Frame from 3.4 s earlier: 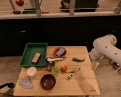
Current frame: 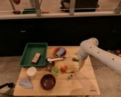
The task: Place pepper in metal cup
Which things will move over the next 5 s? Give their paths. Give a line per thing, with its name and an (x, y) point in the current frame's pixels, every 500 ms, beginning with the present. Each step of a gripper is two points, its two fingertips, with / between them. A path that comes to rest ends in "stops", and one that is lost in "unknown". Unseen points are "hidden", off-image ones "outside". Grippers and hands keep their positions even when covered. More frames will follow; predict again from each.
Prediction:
robot's right gripper: (80, 68)/(75, 56) (79, 68)/(75, 56) (78, 67)/(74, 55) (80, 63)/(78, 52) (79, 65)/(79, 55) (79, 66)/(79, 56) (80, 66)/(80, 56) (79, 65)/(78, 55) (79, 66)/(79, 57) (79, 66)/(78, 58) (78, 64)/(78, 59)

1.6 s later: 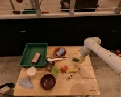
robot's right gripper: (80, 63)/(79, 53) (79, 66)/(79, 55) (79, 66)/(79, 56) (80, 66)/(79, 56) (79, 66)/(79, 56) (79, 66)/(78, 56) (79, 66)/(79, 58) (78, 64)/(78, 60) (79, 64)/(78, 59) (78, 63)/(78, 61) (78, 62)/(78, 62)

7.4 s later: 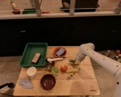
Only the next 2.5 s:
green pepper: (75, 62) (75, 62) (73, 61) (71, 61) (69, 60) (68, 60)
robot's right gripper: (76, 63)/(76, 62) (75, 63)/(75, 62) (73, 63)/(73, 62) (73, 62)/(72, 61) (70, 62)/(70, 61) (68, 61)/(68, 60)

